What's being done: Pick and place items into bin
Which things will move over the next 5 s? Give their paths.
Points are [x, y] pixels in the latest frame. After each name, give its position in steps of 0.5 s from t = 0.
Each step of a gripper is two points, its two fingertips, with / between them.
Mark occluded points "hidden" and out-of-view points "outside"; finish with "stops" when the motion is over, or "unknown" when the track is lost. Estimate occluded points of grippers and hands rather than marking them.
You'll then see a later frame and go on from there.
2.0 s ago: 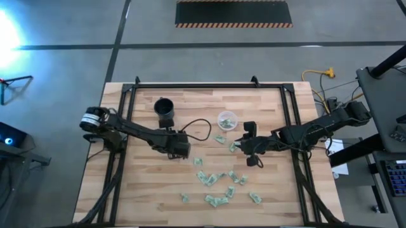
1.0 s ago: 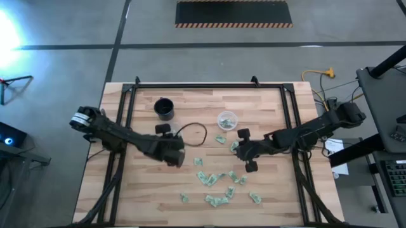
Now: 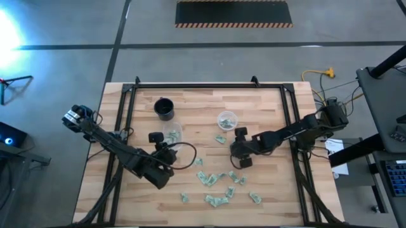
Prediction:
robot's left gripper: [175, 145]/[177, 149] [175, 145]/[177, 149] [175, 145]/[177, 149] [175, 144]/[177, 149] [180, 145]/[181, 150] [181, 146]/[182, 151] [182, 149]/[183, 154] [190, 166]/[190, 171] [195, 161]/[195, 166] [196, 157]/[195, 162] [198, 156]/[197, 161]
robot's right gripper: [234, 150]/[233, 144] [234, 150]/[234, 145] [234, 149]/[234, 149] [234, 148]/[234, 148] [230, 125]/[230, 125] [229, 120]/[229, 120] [228, 121]/[229, 117] [230, 136]/[230, 131] [234, 149]/[233, 144] stops

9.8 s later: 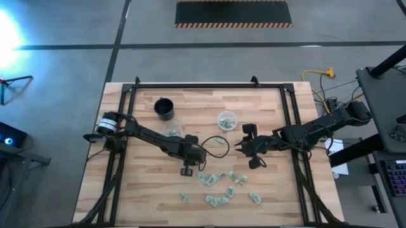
robot's left gripper: [195, 157]/[195, 159] [194, 155]/[194, 155] [184, 143]/[184, 143] [176, 138]/[176, 138] [175, 136]/[176, 140] [173, 147]/[174, 152] stops
robot's right gripper: [236, 149]/[235, 146] [236, 148]/[235, 146] [236, 148]/[236, 146] [236, 148]/[236, 146] [236, 149]/[236, 146] [233, 155]/[233, 152] [237, 170]/[236, 165] [229, 157]/[229, 150] [222, 145]/[223, 139] stops

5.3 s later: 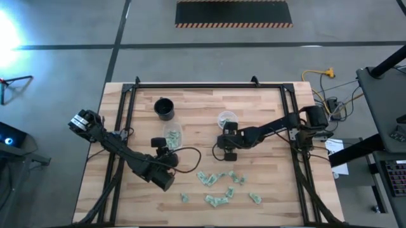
robot's left gripper: [173, 150]/[174, 155] [173, 150]/[174, 155] [174, 151]/[175, 155] [173, 151]/[175, 155] [173, 155]/[174, 159] [179, 187]/[178, 193] [182, 192]/[180, 198] [183, 192]/[181, 197] [182, 194]/[182, 196] [182, 181]/[182, 181] [171, 147]/[171, 147]
robot's right gripper: [224, 141]/[224, 141] [223, 142]/[223, 142] [229, 125]/[229, 125] [231, 122]/[231, 121] [230, 122]/[232, 116] [235, 131]/[236, 124] [240, 146]/[240, 139] [239, 148]/[239, 141] [239, 148]/[239, 141] [240, 149]/[239, 142] [241, 154]/[240, 147]

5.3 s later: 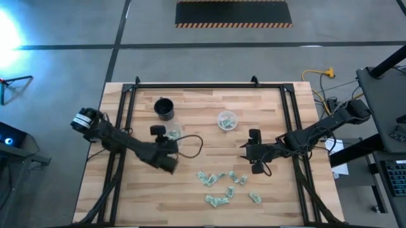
small green packet: [243, 180] [243, 180] [243, 180] [243, 179] [242, 178] [240, 173] [236, 154] [232, 127] [230, 122] stops
robot's left gripper: [169, 138]/[169, 138] [173, 137]/[173, 140] [176, 140]/[176, 146] [176, 143]/[177, 149] [177, 144]/[178, 150] [178, 147]/[178, 153] [179, 152]/[180, 159] [180, 153]/[180, 160] [179, 153]/[180, 160] [185, 162]/[184, 169] [200, 178]/[198, 184]
robot's right gripper: [241, 156]/[240, 148] [243, 164]/[241, 157] [248, 181]/[246, 174] [246, 182]/[244, 177] [244, 178]/[243, 175] [242, 173]/[242, 173] [238, 154]/[238, 154] [234, 125]/[234, 125] [232, 124]/[232, 123] [231, 123]/[232, 118] [232, 137]/[232, 132]

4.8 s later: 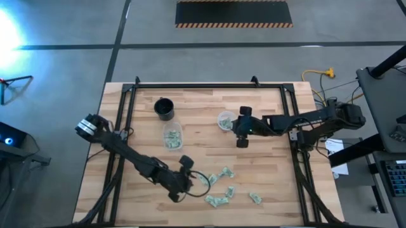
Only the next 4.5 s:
robot's left gripper: [196, 178]/[193, 184] [203, 173]/[201, 179] [204, 169]/[202, 174] [204, 169]/[200, 178] [204, 170]/[200, 179] [202, 173]/[200, 178] [202, 174]/[201, 175] [200, 170]/[200, 170] [193, 153]/[193, 153] [175, 137]/[175, 137]
robot's right gripper: [231, 129]/[232, 123] [234, 153]/[233, 147] [239, 169]/[237, 164] stops

